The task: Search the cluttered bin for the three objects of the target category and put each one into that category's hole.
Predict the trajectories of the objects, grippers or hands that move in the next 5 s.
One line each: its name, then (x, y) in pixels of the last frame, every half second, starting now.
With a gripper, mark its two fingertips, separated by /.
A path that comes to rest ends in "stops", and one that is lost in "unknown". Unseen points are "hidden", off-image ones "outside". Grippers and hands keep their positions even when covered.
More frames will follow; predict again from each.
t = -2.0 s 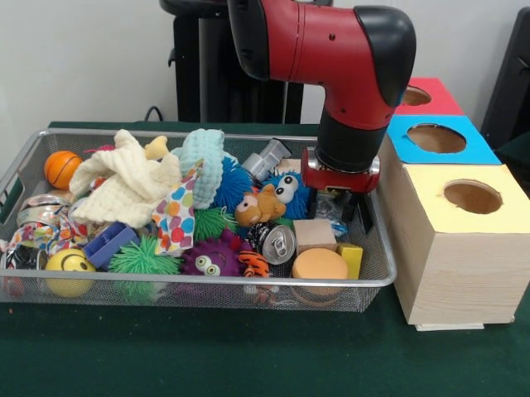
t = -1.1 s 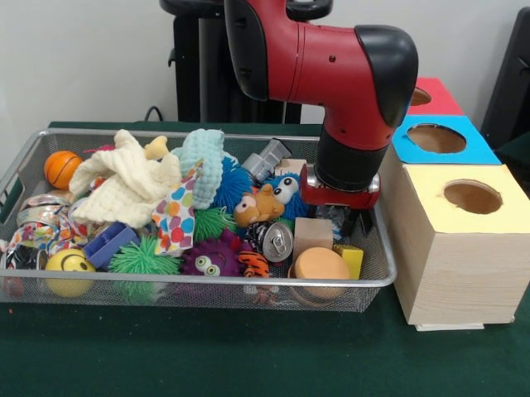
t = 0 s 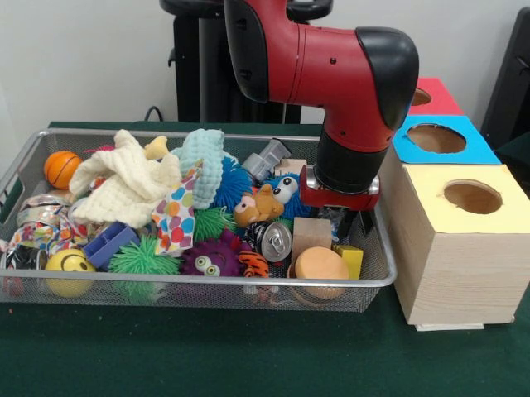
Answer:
orange wooden cylinder: (321, 273) (313, 275) (305, 275) (305, 275) (304, 275) (303, 275) (302, 275) stops
gripper: (330, 237)/(311, 236) (327, 230)/(316, 230) (321, 210)/(321, 210) (322, 197)/(322, 197) (320, 221)/(296, 220) (316, 221)/(290, 219) (315, 224)/(289, 222) (314, 227)/(288, 224) (314, 227)/(288, 225) (322, 227)/(296, 224) (322, 227)/(296, 224)

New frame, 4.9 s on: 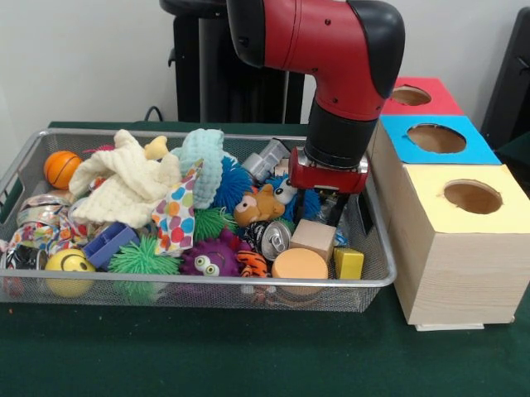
orange wooden cylinder: (300, 275) (295, 275) (294, 275) (294, 275) (294, 275) (294, 275) (294, 275) (295, 275) (296, 275) (296, 275) (287, 276)
gripper: (322, 227)/(296, 224) (319, 227)/(305, 226) (313, 227)/(313, 227) (313, 213)/(313, 213) (314, 147)/(314, 147) (315, 136)/(305, 134) (326, 139)/(298, 136) (349, 185)/(322, 184) (348, 202)/(320, 200) (349, 208)/(321, 207) (355, 239)/(325, 237)

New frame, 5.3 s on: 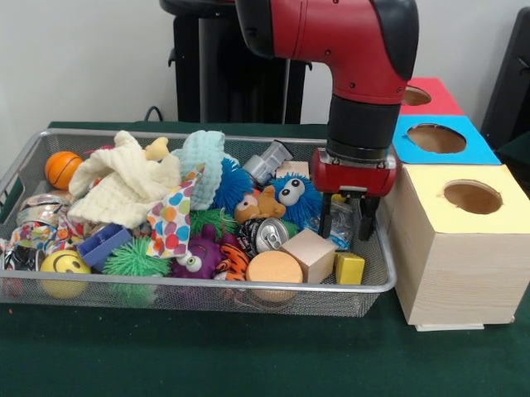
blue spiky ball with eyes: (296, 197) (296, 197) (296, 197) (294, 196) (289, 191) (285, 187) (288, 189) (270, 166) (219, 121) (175, 113) (180, 144)
light blue knitted cloth: (201, 169) (201, 169) (201, 169) (201, 169) (199, 168) (198, 167) (198, 167) (198, 167) (194, 162) (191, 164) (188, 171)
gripper: (354, 239)/(325, 237) (353, 238)/(324, 235) (353, 237)/(324, 234) (346, 225)/(317, 222) (305, 194)/(279, 191) (296, 182)/(272, 180) (292, 180)/(292, 180) (280, 165)/(280, 165) (210, 104)/(210, 104) (159, 97)/(159, 97) (184, 157)/(184, 157)

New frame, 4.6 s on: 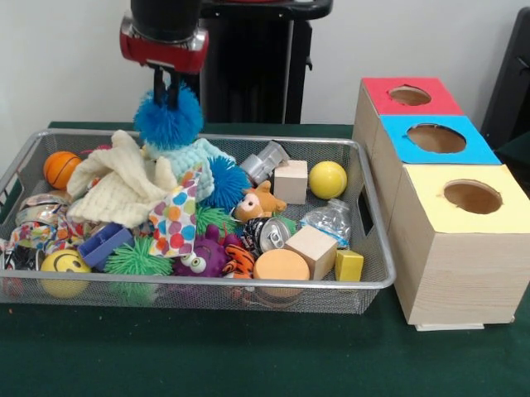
blue spiky ball with eyes: (169, 117) (183, 151) (183, 157) (183, 158) (194, 150) (220, 143) (227, 143) stops
gripper: (160, 104)/(160, 104) (191, 162)/(191, 162) (213, 170)/(187, 169) (210, 176)/(180, 174) (240, 164)/(210, 164) (344, 151)/(317, 154) (357, 163)/(331, 166) (351, 167)/(325, 168) (333, 168)/(306, 169) (312, 190)/(286, 190) (320, 210)/(294, 210)

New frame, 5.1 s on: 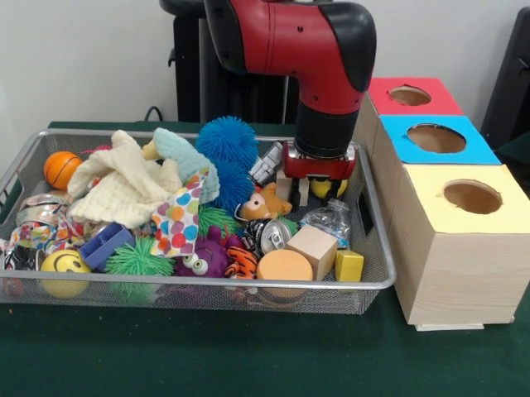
gripper: (320, 210)/(294, 210) (320, 210)/(294, 210) (329, 190)/(303, 190) (330, 174)/(304, 173) (333, 194)/(305, 193) (324, 203)/(296, 202) (317, 213)/(290, 212) stops

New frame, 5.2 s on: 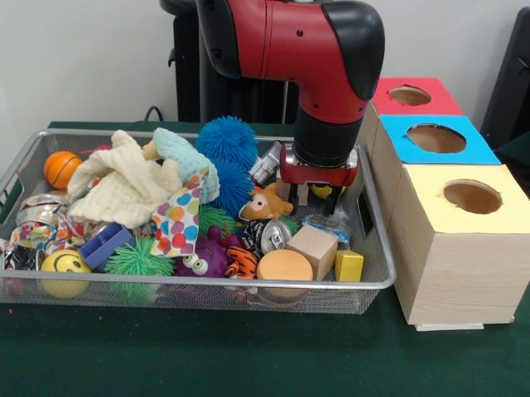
gripper: (319, 215)/(292, 214) (319, 215)/(292, 214) (319, 215)/(292, 214) (319, 216)/(292, 215) (320, 216)/(293, 215) (344, 200)/(317, 199) (343, 199)/(316, 198) (334, 218)/(308, 217) (336, 220)/(309, 219) (334, 217)/(306, 216) (314, 225)/(285, 223)

